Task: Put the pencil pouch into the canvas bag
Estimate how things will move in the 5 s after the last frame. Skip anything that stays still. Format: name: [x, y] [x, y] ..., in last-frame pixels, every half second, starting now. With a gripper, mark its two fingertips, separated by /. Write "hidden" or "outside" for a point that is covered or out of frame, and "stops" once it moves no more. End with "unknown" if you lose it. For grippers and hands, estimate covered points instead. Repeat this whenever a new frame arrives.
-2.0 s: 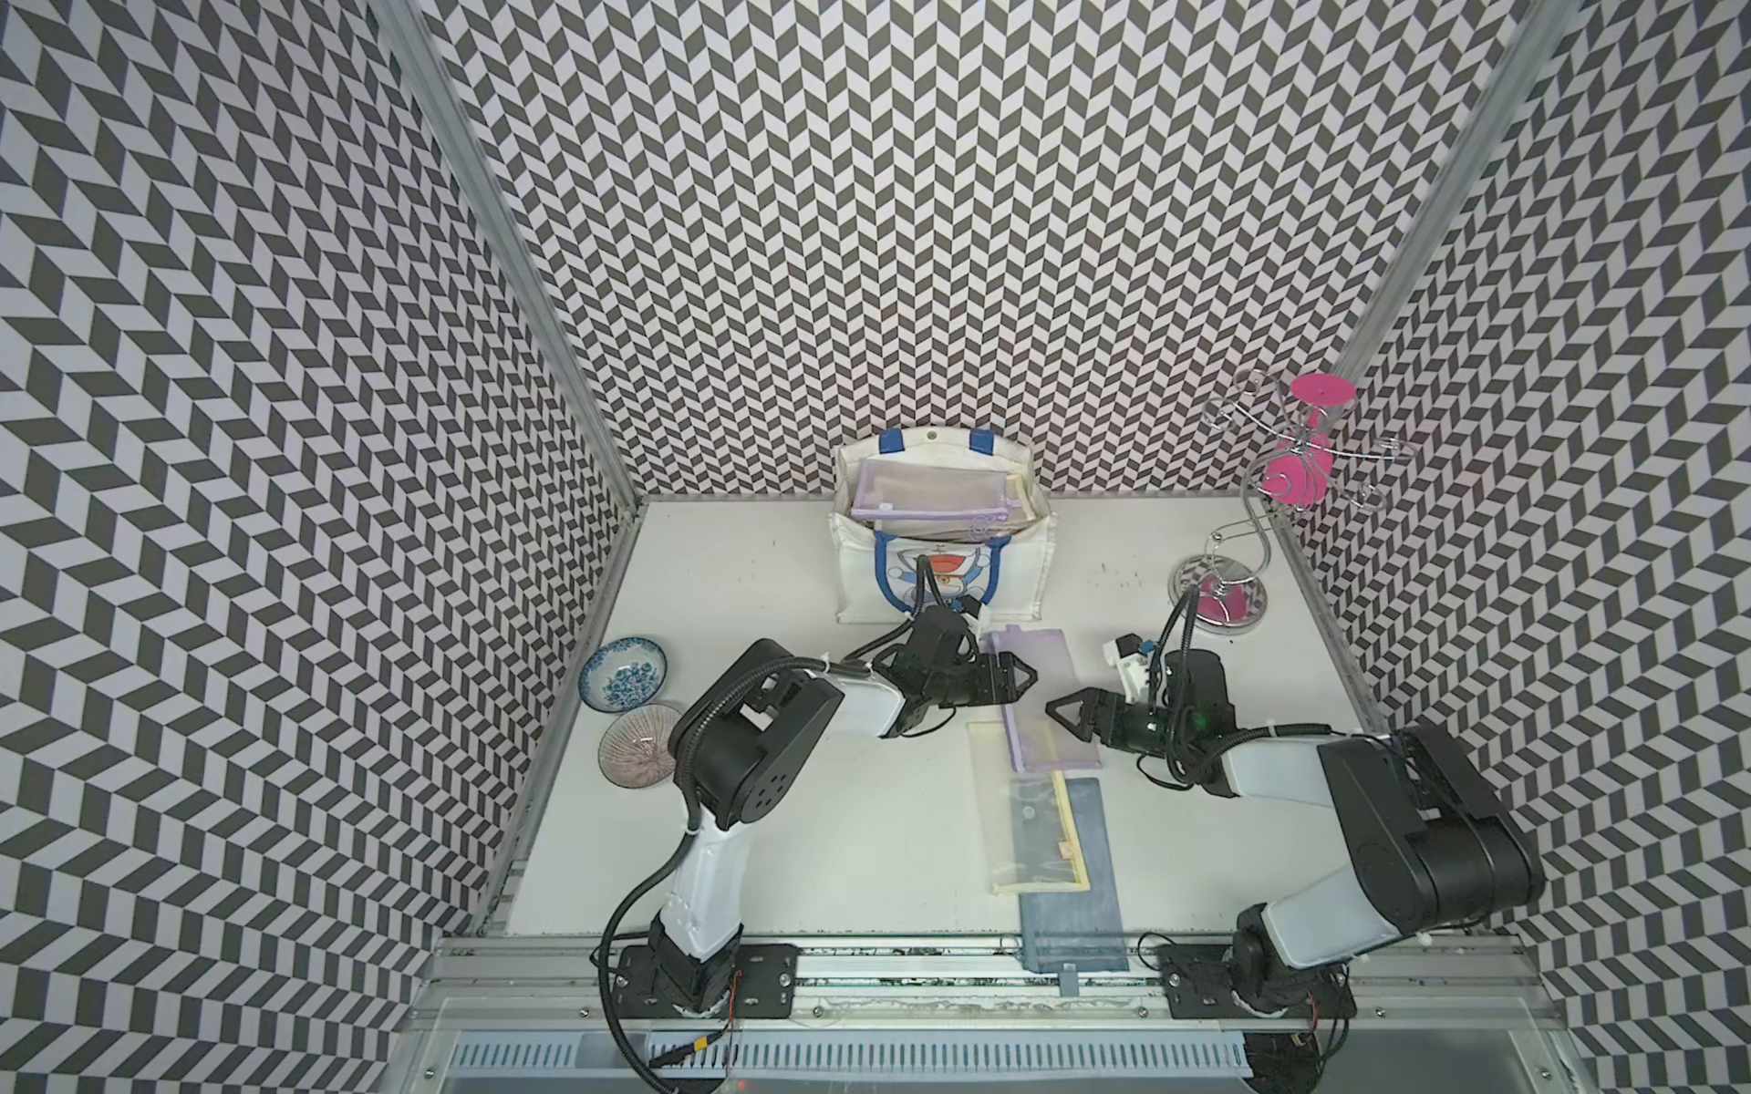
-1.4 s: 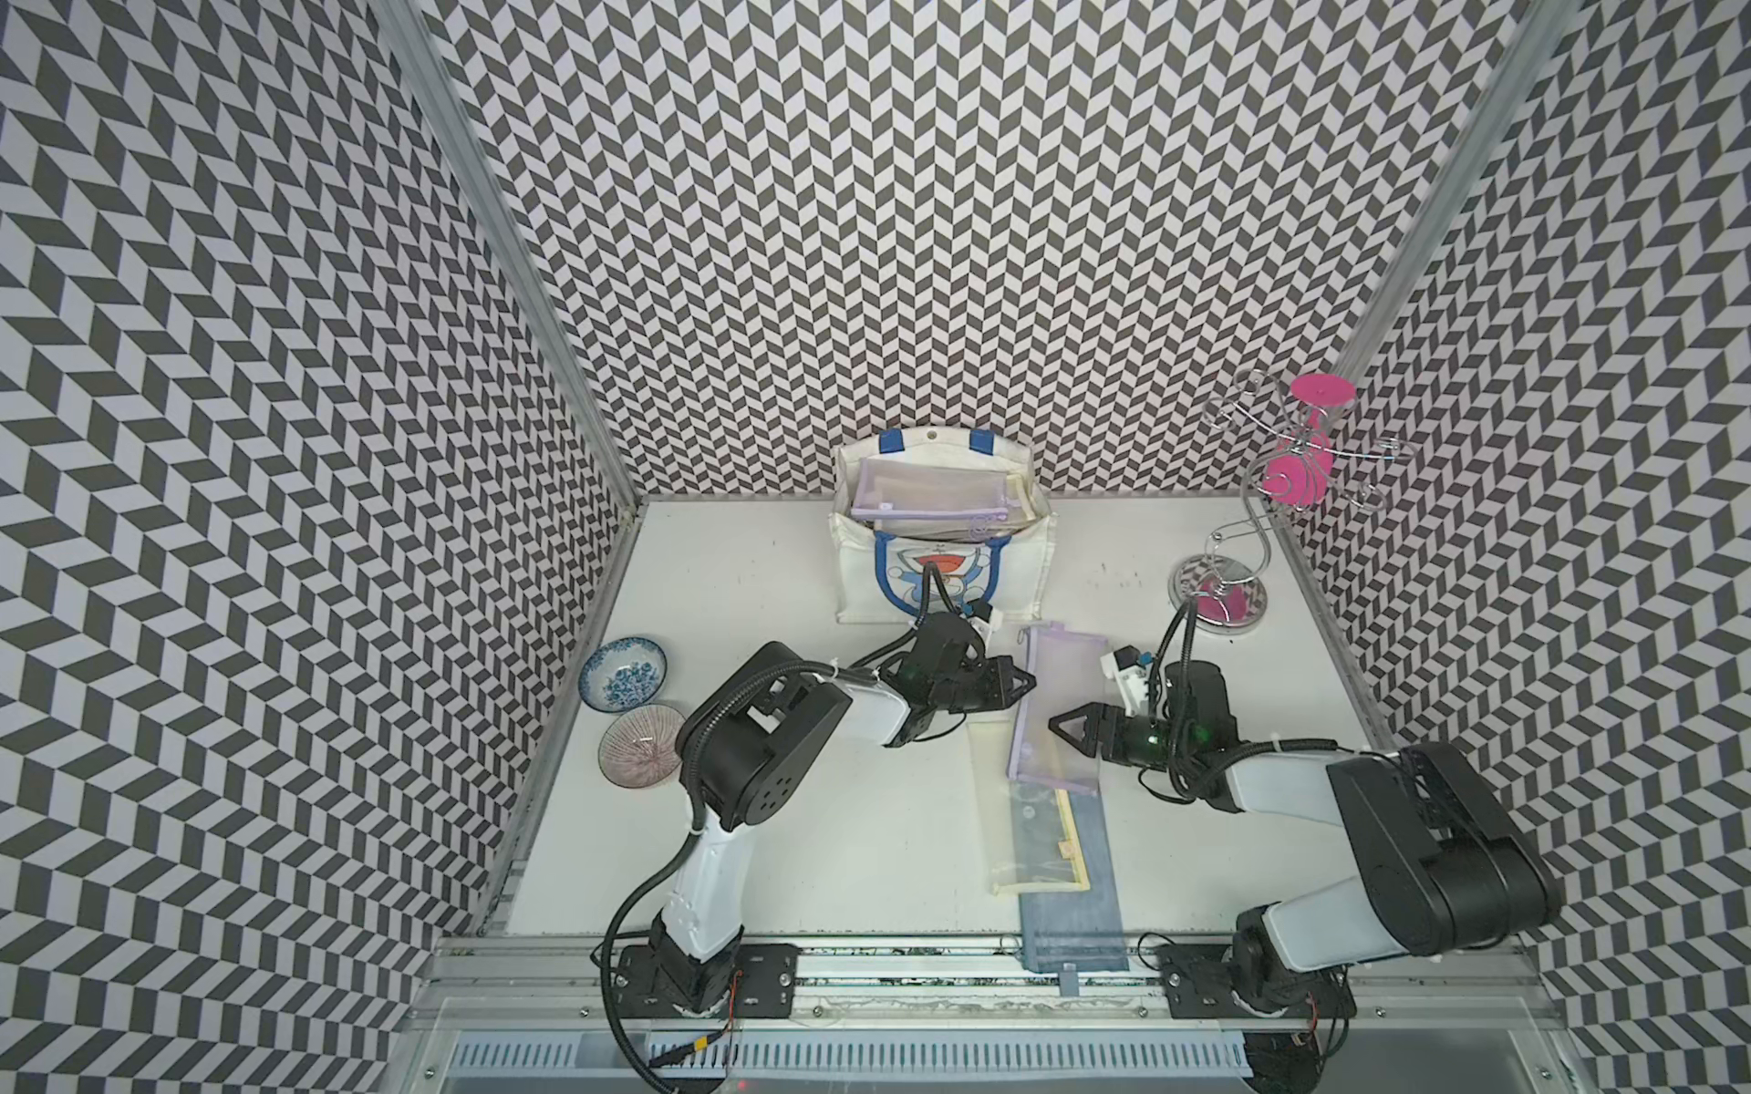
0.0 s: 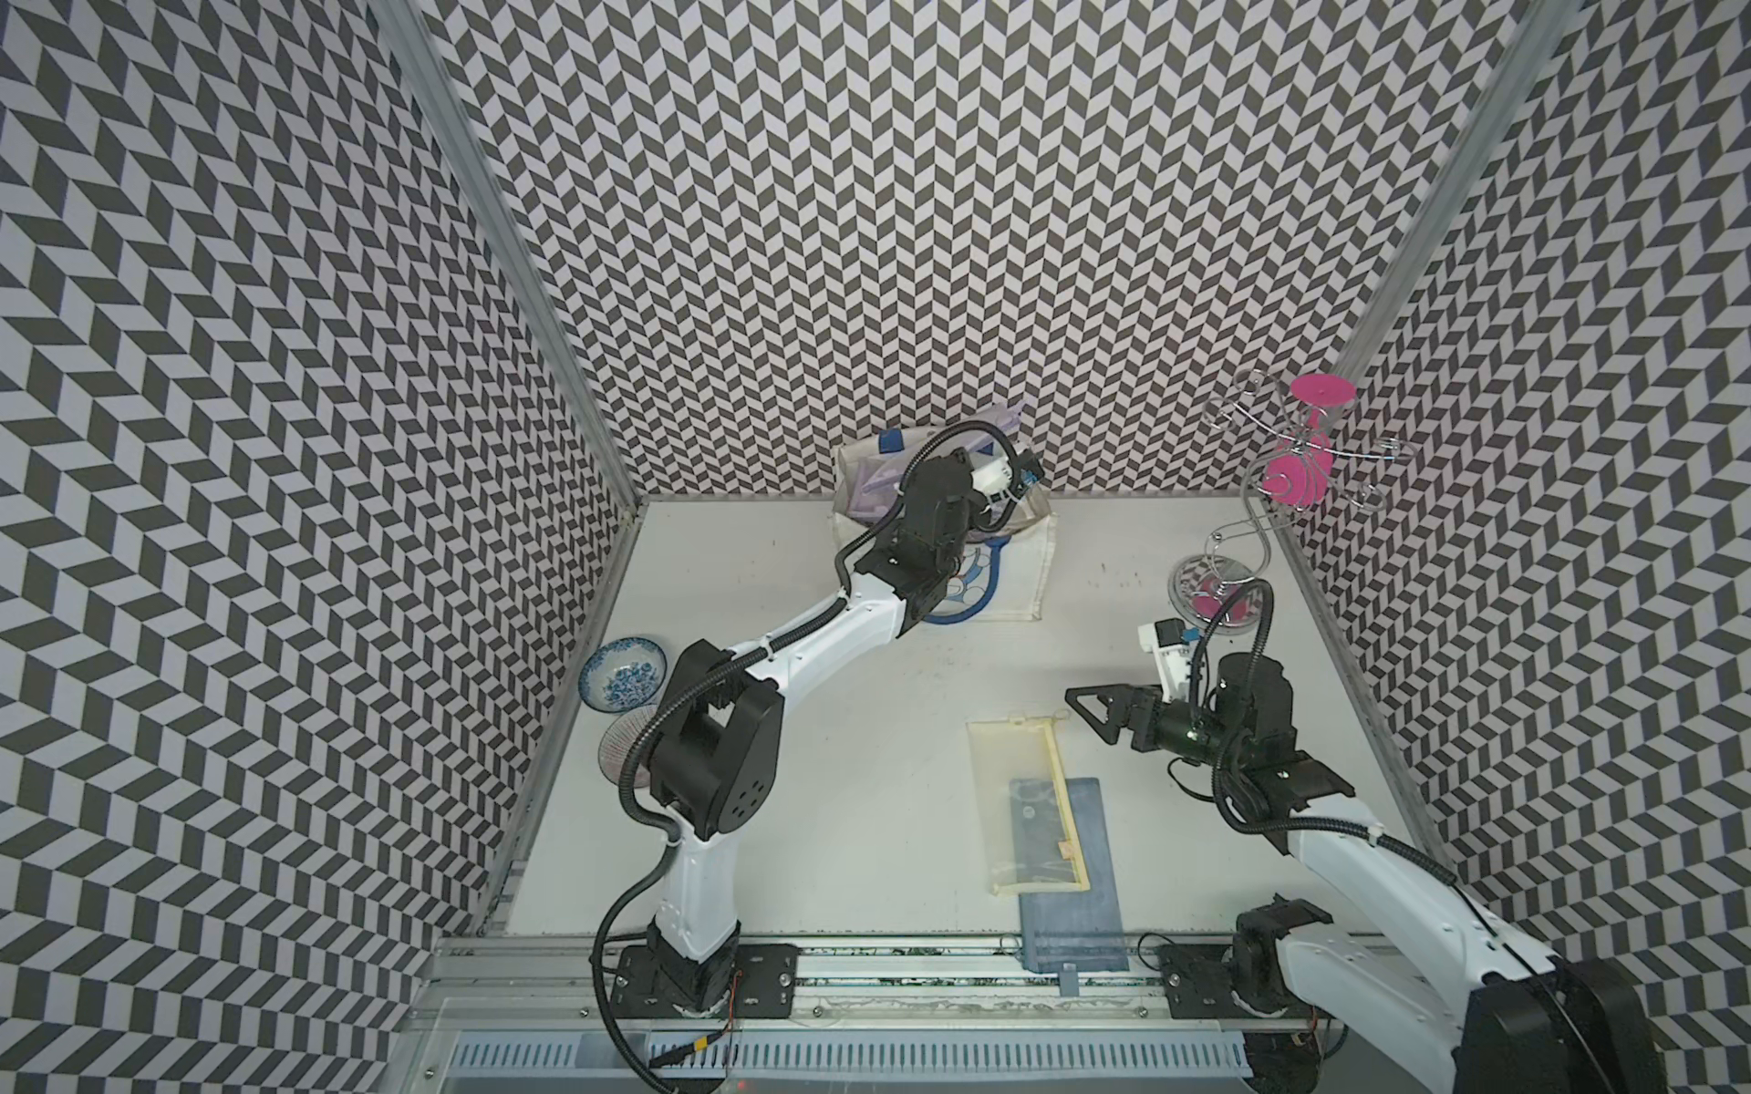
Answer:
yellow mesh pouch: [1029, 804] [1029, 804] [1029, 804] [1029, 804] [1027, 804] [1022, 803] [1029, 790] [1032, 734] [1022, 610] [973, 471] [946, 468]
left gripper: [1007, 492]/[999, 501] [987, 497]/[979, 512] [967, 501]/[959, 524] [963, 592]/[957, 614] [982, 775]/[979, 788] [995, 798]/[993, 808] [1005, 788]/[1002, 796] [1009, 733]/[1006, 742] [1013, 621]/[1007, 632] [987, 500]/[982, 509] [985, 494]/[978, 502]
right gripper: [1067, 689]/[1067, 700] [1070, 683]/[1071, 694] [1073, 677]/[1075, 688] [1071, 695]/[1072, 705] [1059, 747]/[1060, 755] [1050, 781]/[1053, 789] [1047, 770]/[1050, 778] [1048, 730]/[1050, 738] [1062, 674]/[1062, 682] [1078, 664]/[1078, 672] [1082, 662]/[1082, 670]

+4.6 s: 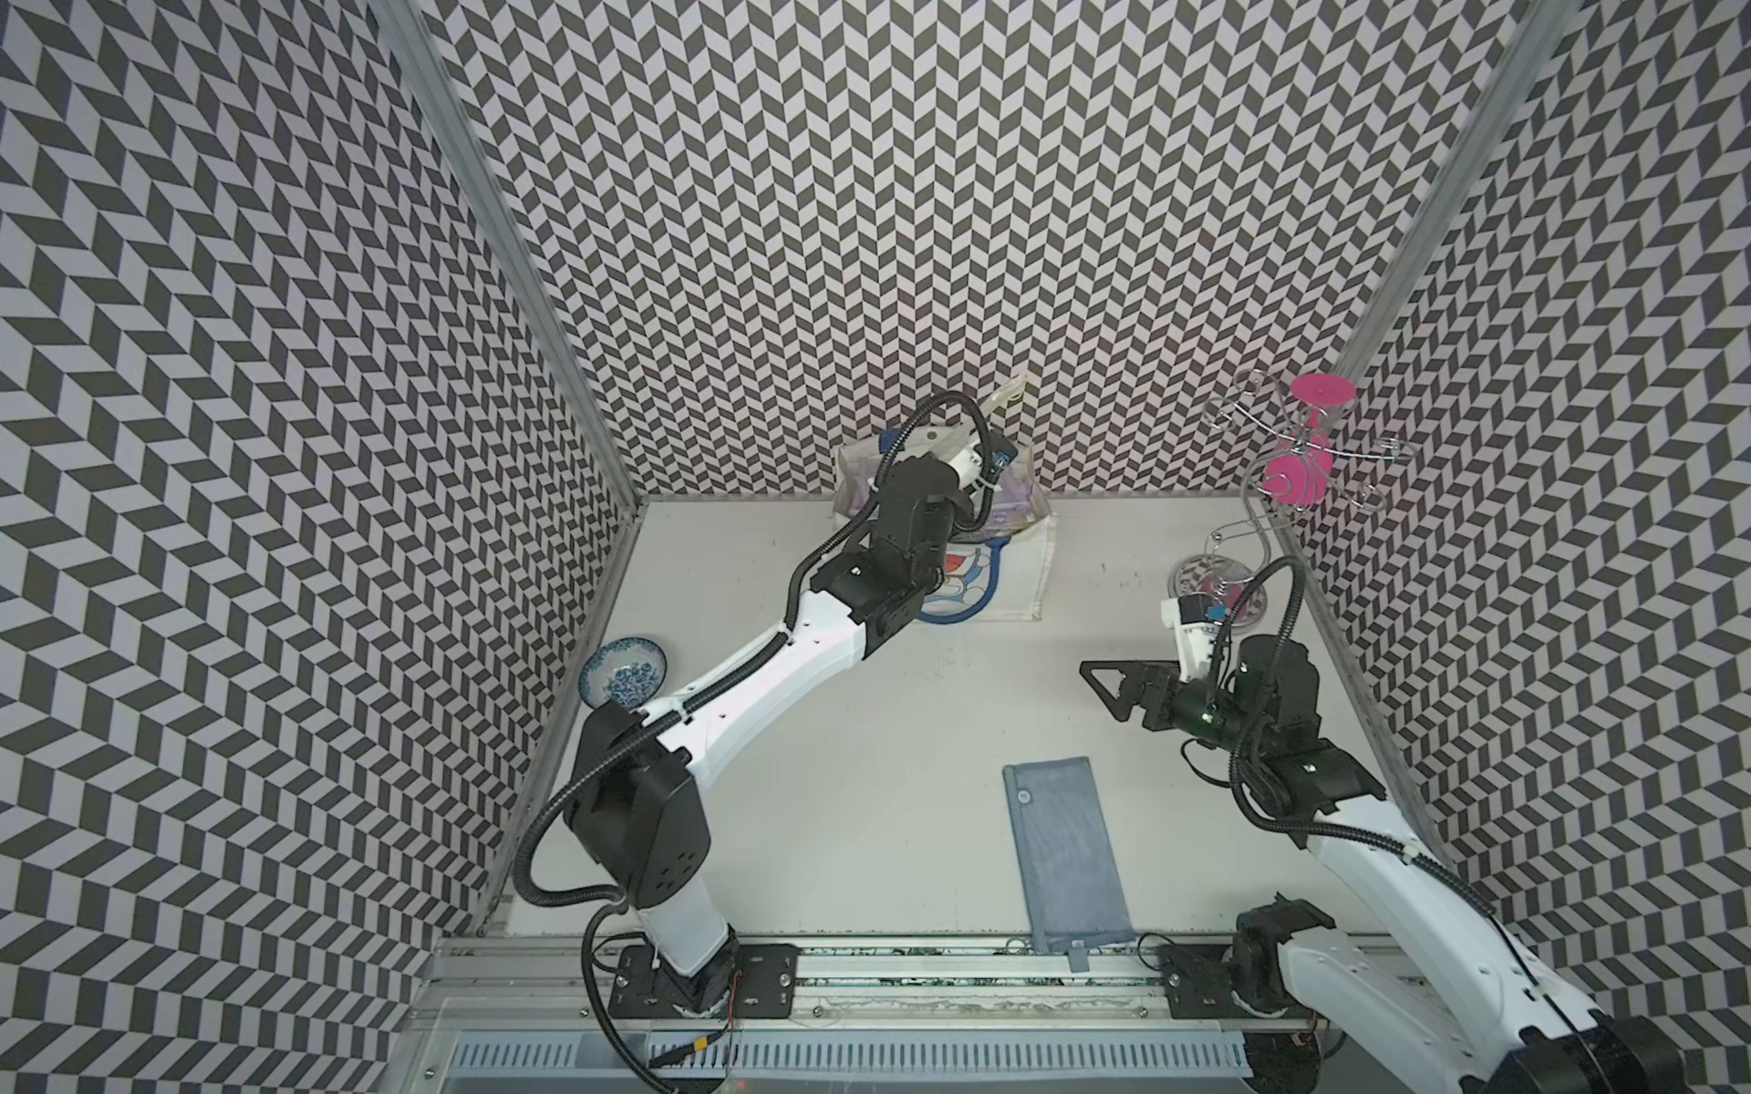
yellow mesh pouch: [963, 443] [942, 474] [928, 495] stops
left gripper: [982, 476]/[977, 484] [985, 499]/[978, 507] [993, 511]/[985, 522] [946, 461]/[936, 483] [947, 477]/[938, 503] [963, 486]/[954, 512] [981, 473]/[971, 502] [987, 670]/[974, 695] [1005, 781]/[1000, 796] [1017, 792]/[1014, 804] [1025, 786]/[1022, 796]
right gripper: [1081, 662]/[1081, 670] [1082, 662]/[1082, 670] [1084, 662]/[1084, 670] [1084, 664]/[1084, 672] [1084, 663]/[1084, 673] [1083, 666]/[1083, 674] [1081, 681]/[1081, 689] [1078, 738]/[1081, 747] [1076, 783]/[1078, 791] [1074, 798]/[1076, 806] [1073, 808]/[1074, 816]

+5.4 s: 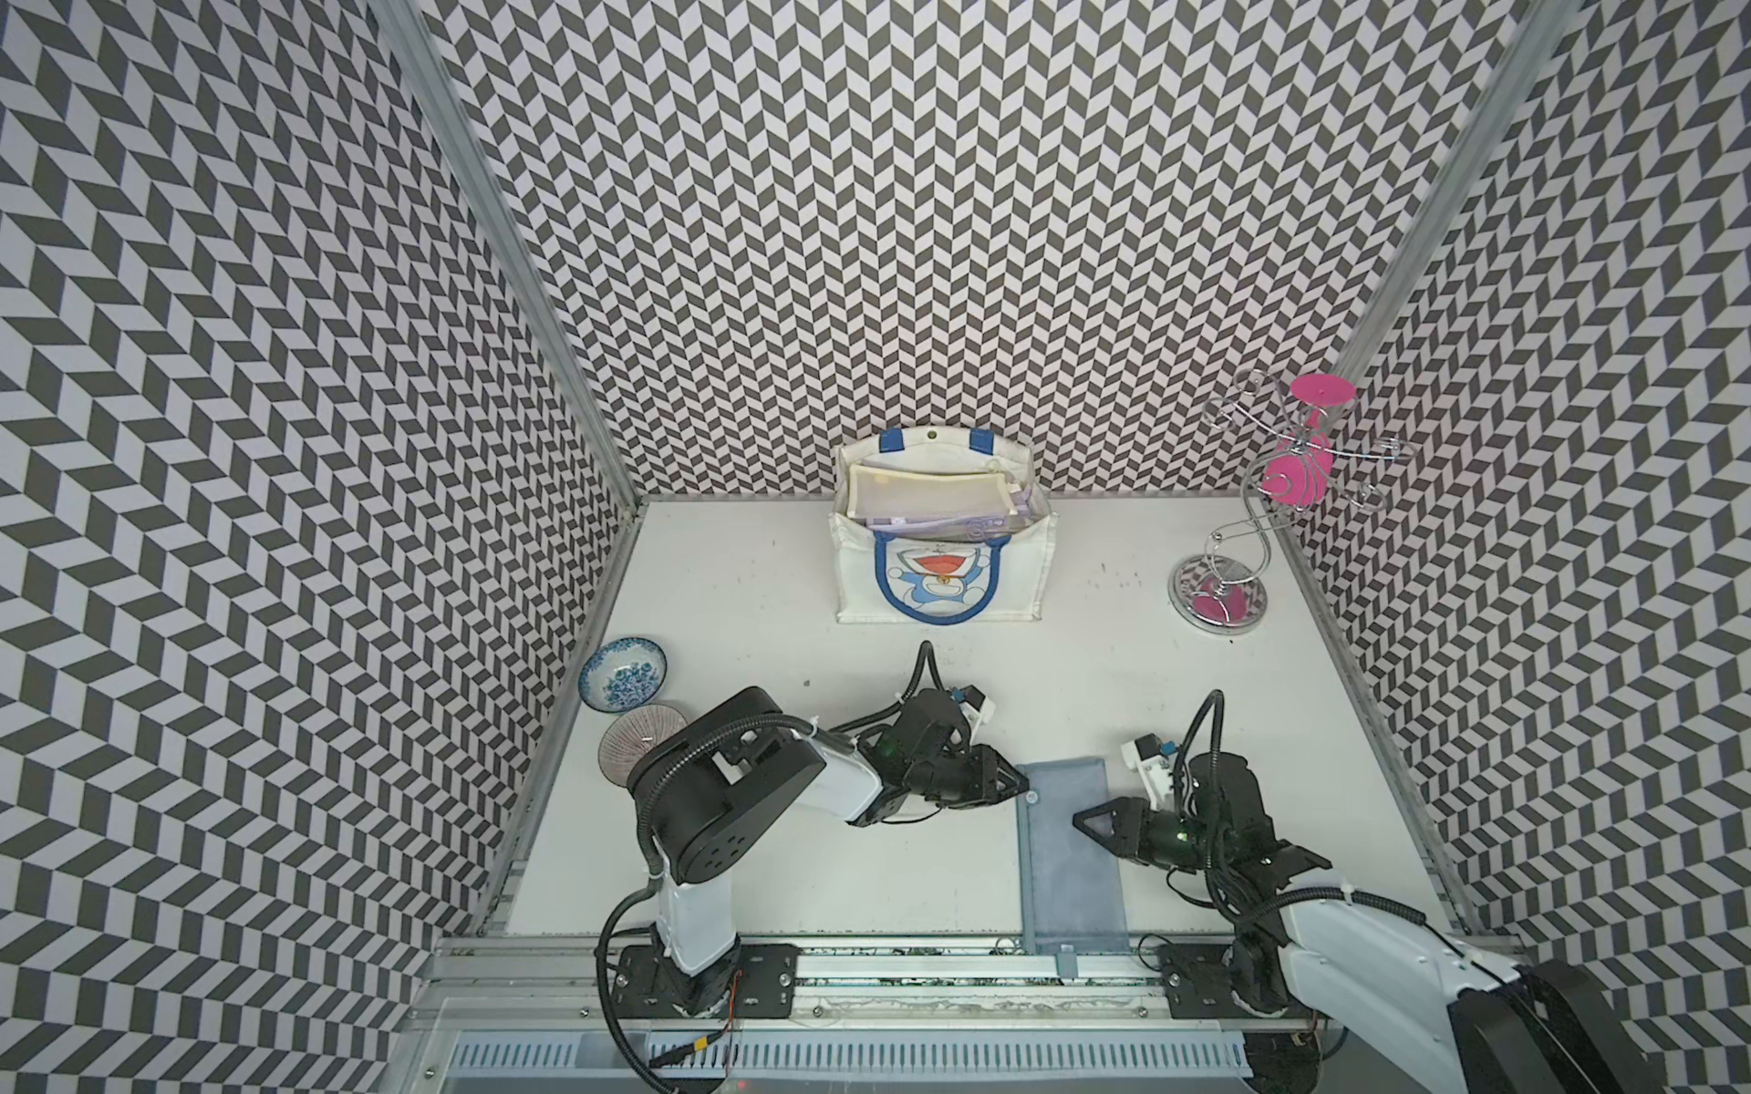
blue-grey mesh pouch: [1070, 856] [1061, 782] [1053, 759] [1024, 672] [969, 498] [952, 447] [945, 473] [942, 490] stops
left gripper: [1032, 782]/[1029, 790] [1004, 725]/[1001, 733] [1016, 733]/[1013, 740] [1001, 674]/[998, 681] [970, 518]/[964, 529] [998, 470]/[990, 481] [1003, 486]/[995, 497] [1006, 500]/[995, 519] [962, 556]/[951, 593] [862, 615]/[817, 647] [770, 653]/[692, 674]
right gripper: [1072, 815]/[1072, 823] [1061, 744]/[1061, 752] [1060, 729]/[1060, 739] [1073, 705]/[1063, 719] [1101, 676]/[1072, 697] [1102, 679]/[1069, 697] [1099, 680]/[1068, 697] [1101, 681]/[1070, 695] [1129, 659]/[1086, 668] [1155, 658]/[1124, 692] [1174, 662]/[1159, 721]

